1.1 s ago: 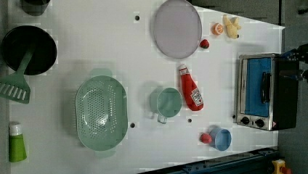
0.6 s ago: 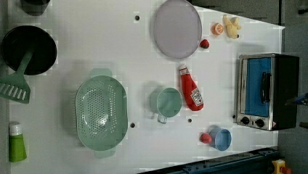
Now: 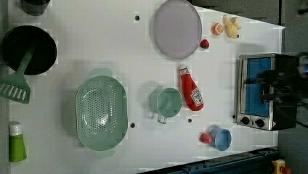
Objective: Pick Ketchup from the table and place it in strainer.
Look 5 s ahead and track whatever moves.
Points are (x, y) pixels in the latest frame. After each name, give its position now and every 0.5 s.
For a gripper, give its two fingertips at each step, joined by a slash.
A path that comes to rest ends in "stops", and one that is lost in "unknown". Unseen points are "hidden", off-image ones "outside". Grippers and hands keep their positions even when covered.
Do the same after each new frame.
red ketchup bottle: (192, 90) (192, 90) (191, 90) (191, 90) (191, 89) (207, 88) (190, 90) (160, 95) (137, 102) (120, 111) (105, 112)
black robot gripper: (244, 82)/(261, 98) (204, 94)/(221, 97) (196, 89)/(211, 89) (190, 93)/(204, 92) (183, 97)/(196, 96) (197, 96)/(212, 95) (178, 100)/(194, 101) (147, 106)/(163, 108) (122, 113)/(140, 115) (105, 121)/(123, 121) (104, 117)/(122, 118)

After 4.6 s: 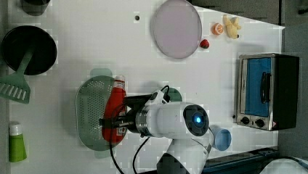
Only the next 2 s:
red ketchup bottle: (115, 113) (101, 112) stops
black robot gripper: (100, 123)/(119, 123) (107, 115)/(126, 116) (171, 94)/(186, 105) (235, 74)/(247, 93) (268, 63)/(278, 87)

